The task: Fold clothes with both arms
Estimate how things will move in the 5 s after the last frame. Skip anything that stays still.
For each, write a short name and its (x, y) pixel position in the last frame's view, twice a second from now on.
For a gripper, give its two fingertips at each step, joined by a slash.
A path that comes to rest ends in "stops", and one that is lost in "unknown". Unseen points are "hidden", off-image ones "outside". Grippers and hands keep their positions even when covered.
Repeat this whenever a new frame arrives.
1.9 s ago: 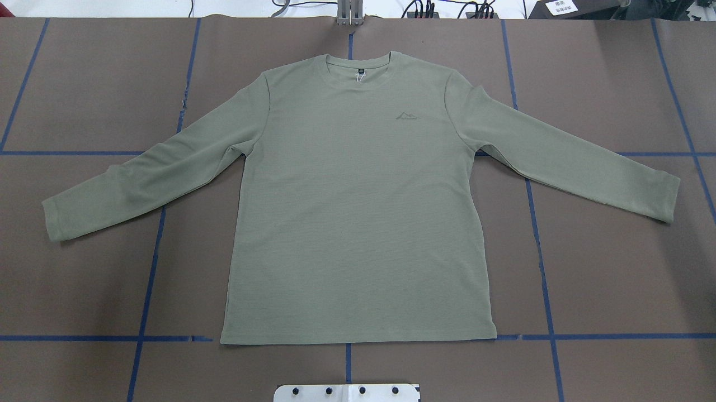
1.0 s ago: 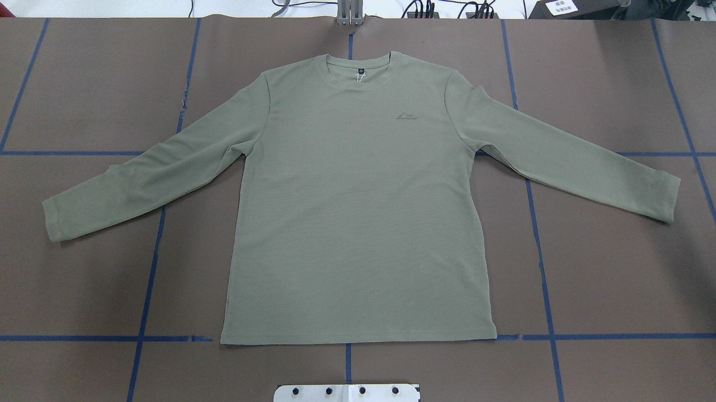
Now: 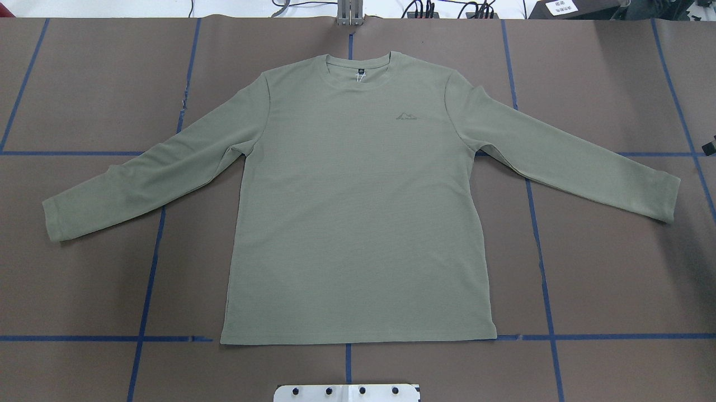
green long-sleeved shirt: (360, 198) (360, 198) (360, 198) (360, 198) (360, 198) (360, 198) (360, 198) (360, 198) (357, 197) (350, 197) (342, 197)
robot's right gripper: (705, 151)/outside (666, 166)/(700, 161) (659, 183)/(693, 177) (656, 192)/(690, 186) (657, 196)/(691, 190) (658, 197)/(686, 192) (664, 194)/(671, 193) (666, 181)/(667, 181) (653, 154)/(655, 153) (582, 113)/(583, 113) (466, 78)/(468, 78)

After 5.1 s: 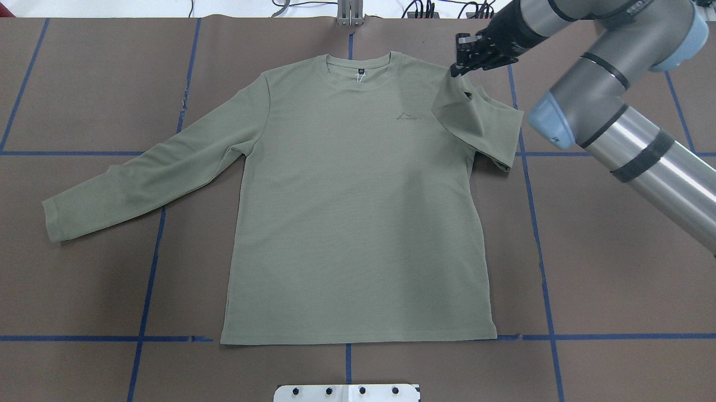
robot's left gripper: outside outside outside outside outside outside outside outside/(30, 154) (22, 208)/(62, 195) (39, 231)/(78, 217) (35, 233)/(74, 220)
robot's right gripper: (447, 71)/(449, 71) (337, 57)/(340, 57) (297, 99)/(300, 99) (287, 112)/(289, 112) (251, 134)/(265, 132) (234, 132)/(276, 126) (285, 117)/(330, 115) (384, 117)/(429, 114) (467, 116)/(515, 110) (476, 117)/(525, 111) (477, 116)/(526, 110)

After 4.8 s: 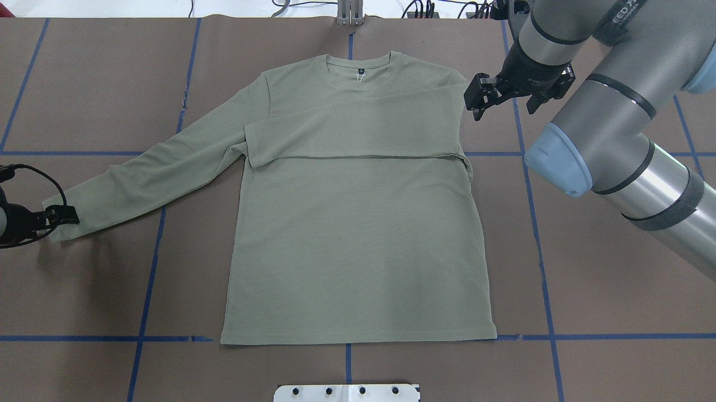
green long-sleeved shirt: (333, 201) (333, 201) (333, 201) (333, 201) (333, 201) (335, 201) (342, 200) (348, 201) (355, 202) stops
robot's left gripper: (37, 233)/(76, 220) (33, 232)/(72, 221) (38, 231)/(71, 222) (53, 227)/(64, 224) (60, 224)/(61, 224) (75, 213)/(76, 213) (136, 155)/(137, 154) (227, 85)/(228, 85) (346, 31)/(347, 30) (409, 78)/(410, 78) (423, 112)/(424, 111)
robot's right gripper: (477, 117)/(526, 110) (478, 114)/(527, 108) (479, 114)/(528, 108) (478, 114)/(528, 108) (480, 113)/(529, 107) (500, 119)/(549, 114) (542, 142)/(592, 139) (604, 154)/(654, 149) (629, 154)/(679, 149) stops

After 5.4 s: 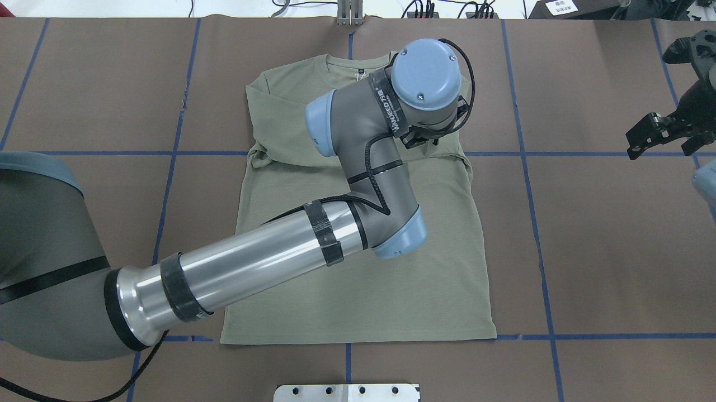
robot's left gripper: (435, 133)/(436, 132) (449, 146)/(473, 132) (434, 150)/(475, 131) (360, 170)/(403, 158) (258, 198)/(303, 196) (215, 218)/(261, 218) (215, 217)/(262, 217) (218, 216)/(265, 215) stops
robot's right gripper: (631, 156)/(682, 151) (627, 154)/(677, 149) (619, 151)/(668, 147) (593, 153)/(640, 151) (546, 188)/(590, 191) (488, 255)/(534, 261) (463, 307)/(508, 311) (460, 312)/(503, 316) (463, 318)/(506, 322) (465, 323)/(508, 328) (468, 328)/(510, 332)

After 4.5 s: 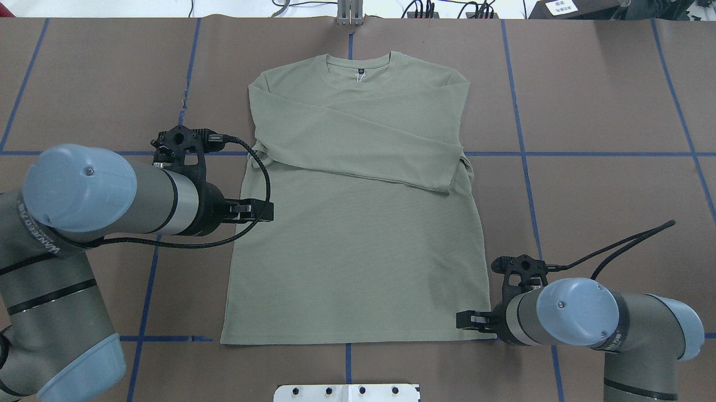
robot's left gripper: (221, 216)/(268, 215) (221, 216)/(269, 215) (221, 216)/(268, 215) (221, 216)/(268, 215) (221, 215)/(268, 215) (222, 240)/(269, 236) (222, 321)/(269, 311) (213, 342)/(260, 332) (213, 330)/(258, 321) (209, 331)/(253, 322) (211, 336)/(254, 328)
robot's right gripper: (465, 324)/(508, 328) (468, 329)/(509, 333) (471, 331)/(505, 334) (478, 333)/(497, 335) (483, 333)/(485, 333) (476, 331)/(478, 332) (473, 324)/(476, 325) (474, 315)/(477, 315) (475, 311)/(478, 311) stops

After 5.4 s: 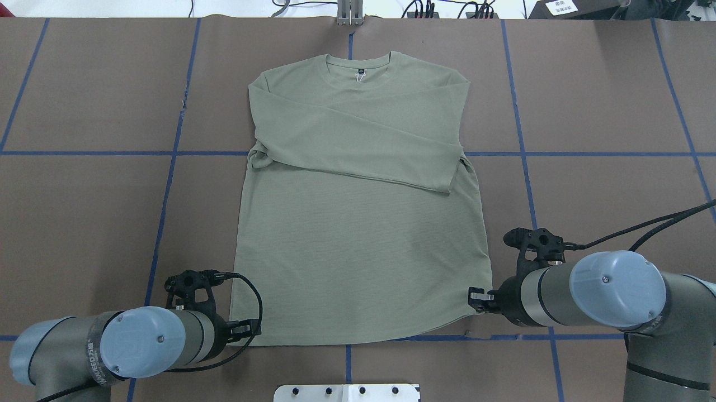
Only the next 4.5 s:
green long-sleeved shirt: (360, 202) (360, 202) (360, 202) (362, 206) (363, 211) (365, 218) (364, 258) (359, 251) (358, 219) (358, 199)
robot's left gripper: (212, 336)/(252, 329) (216, 335)/(249, 330) (232, 334)/(250, 330) (243, 331)/(245, 331) (240, 329)/(242, 329) (236, 352)/(237, 351) outside (229, 395)/(231, 395) (223, 315)/(224, 315) (226, 228)/(227, 227)
robot's right gripper: (479, 306)/(481, 306) (480, 303)/(482, 303) (481, 300)/(483, 301) (481, 299)/(483, 300) (494, 304)/(496, 304) (507, 337)/(509, 338) (527, 363)/(529, 364) (519, 315)/(521, 316) (500, 255)/(503, 256) (487, 187)/(490, 188)

